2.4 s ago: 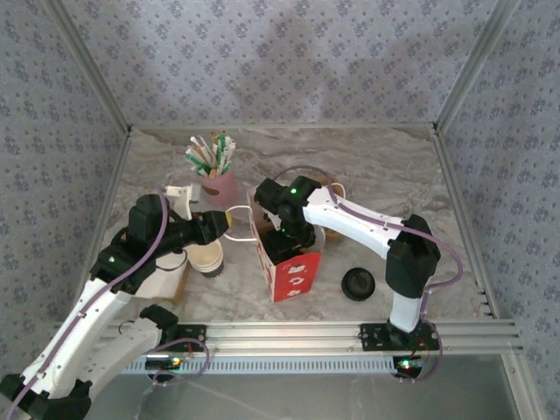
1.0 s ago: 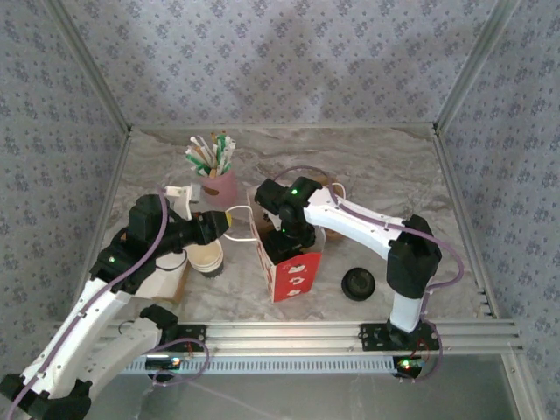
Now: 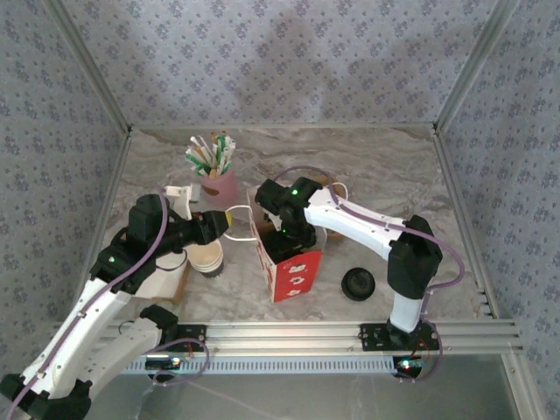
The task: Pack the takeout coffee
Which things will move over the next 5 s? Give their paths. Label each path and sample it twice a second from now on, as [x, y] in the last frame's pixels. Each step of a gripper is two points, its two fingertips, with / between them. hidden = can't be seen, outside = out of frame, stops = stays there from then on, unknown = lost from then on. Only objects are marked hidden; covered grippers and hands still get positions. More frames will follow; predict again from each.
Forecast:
robot's left gripper: [221, 217]/[230, 216] [221, 217]/[230, 216] [221, 217]/[230, 216] [221, 217]/[230, 216] [221, 218]/[230, 217] [219, 218]/[230, 217] [206, 216]/[228, 213] [199, 217]/[223, 214] [188, 216]/[213, 214] [173, 221]/[198, 220] [158, 237]/[181, 235]
robot's right gripper: [277, 260]/[297, 251] [275, 261]/[299, 251] [276, 259]/[301, 247] [274, 256]/[302, 244] [274, 252]/[302, 239] [274, 248]/[301, 235] [277, 243]/[301, 232] [280, 240]/[303, 229] [281, 230]/[306, 218] [298, 225]/[324, 214] [328, 229]/[357, 220]

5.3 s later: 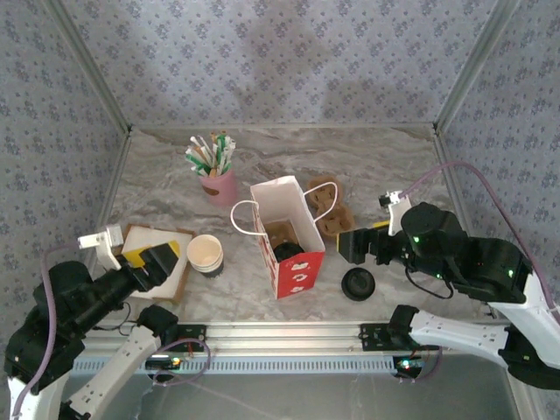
brown wrapped straw: [208, 165] [208, 165] [208, 165] [208, 165] [208, 165] [208, 165] [208, 165] [209, 166] [212, 166] [209, 158] [207, 153]
robot's left gripper: [155, 247]/[177, 241] [160, 243]/[185, 231] [167, 218]/[196, 205] [170, 186]/[200, 176] [179, 175]/[194, 170] [195, 156]/[206, 152] [205, 148]/[212, 146] [212, 150]/[218, 149] [212, 152]/[213, 152] [206, 145]/[206, 145] [186, 128]/[186, 128]
robot's right gripper: [339, 235]/[371, 227] [345, 231]/[380, 224] [351, 205]/[386, 203] [360, 178]/[392, 186] [351, 148]/[377, 163] [314, 137]/[342, 146] [307, 143]/[336, 150] [307, 144]/[336, 150] [307, 144]/[336, 150] [302, 146]/[331, 152] [312, 141]/[342, 148]

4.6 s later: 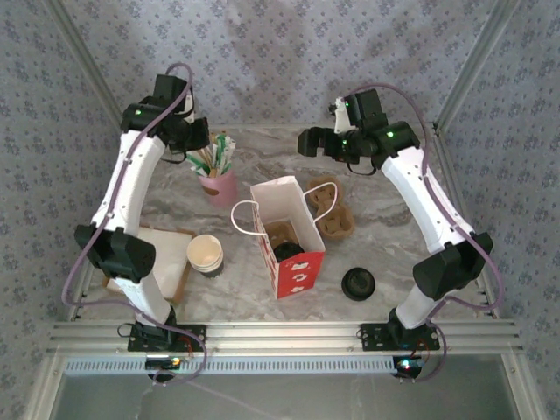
brown wrapped straw: [208, 156] [206, 153] [204, 150] [224, 161] [251, 179] [270, 186] [276, 195] [279, 206] [278, 213] [277, 220] [287, 227]
robot's left gripper: [203, 142]/[203, 142] [184, 127]/[184, 127] [178, 137]/[178, 137] [192, 147]/[192, 147] [227, 161]/[227, 161] [265, 169]/[265, 169] [285, 179]/[285, 179] [288, 182]/[288, 182] [278, 200]/[278, 200] [270, 194]/[281, 199] [255, 177]/[289, 186]
robot's right gripper: [301, 147]/[331, 152] [315, 141]/[345, 148] [327, 151]/[356, 160] [333, 160]/[362, 169] [334, 164]/[364, 174] [334, 169]/[364, 179] [337, 175]/[367, 185] [335, 176]/[365, 186] [337, 176]/[366, 187] [336, 177]/[365, 187] [352, 169]/[379, 184]

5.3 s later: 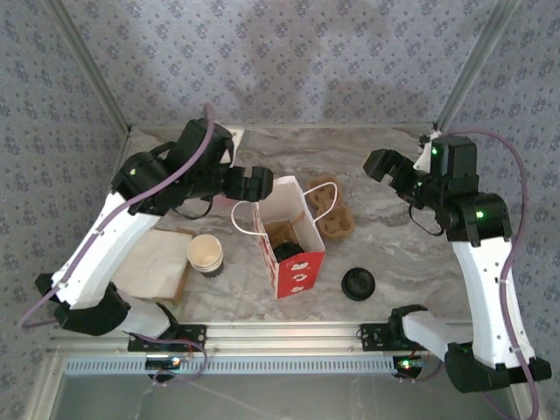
robot's left gripper: [229, 174]/[267, 180] [198, 183]/[234, 181] [180, 192]/[212, 182] [160, 208]/[187, 187] [144, 246]/[163, 225] [144, 267]/[154, 248] stops
robot's right gripper: [370, 163]/[397, 182] [369, 145]/[393, 163] [343, 135]/[361, 151] [302, 130]/[324, 139] [272, 153]/[301, 153] [264, 138]/[293, 136] [235, 171]/[263, 163] [236, 169]/[263, 160] [236, 171]/[264, 163] [237, 173]/[265, 165] [241, 176]/[268, 167]

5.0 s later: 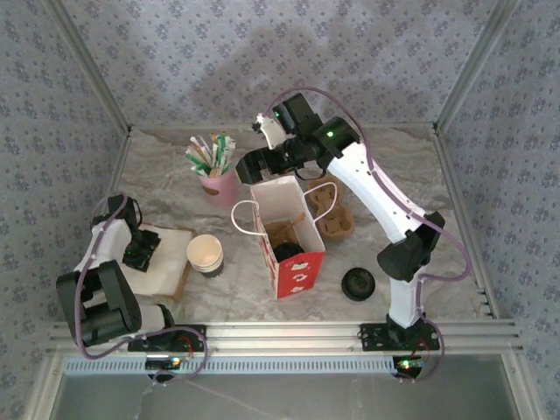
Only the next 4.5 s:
white paper napkin: [151, 260] [152, 259] [153, 259] [152, 257] [150, 255] [146, 244] [146, 222] [169, 187] [216, 169] [242, 172]
robot's left gripper: [147, 265]/[154, 251] [155, 261]/[157, 257] [153, 260]/[155, 257] [150, 256]/[151, 255] [146, 252]/[146, 252] [138, 243]/[138, 243] [127, 220]/[127, 220] [164, 182]/[164, 182] [211, 167]/[211, 167] [240, 170]/[240, 170]
robot's right gripper: [241, 176]/[268, 167] [243, 177]/[270, 169] [243, 177]/[270, 169] [244, 178]/[270, 169] [244, 178]/[270, 170] [243, 178]/[270, 170] [243, 174]/[267, 166] [244, 166]/[263, 153] [245, 164]/[256, 140] [243, 172]/[247, 141]

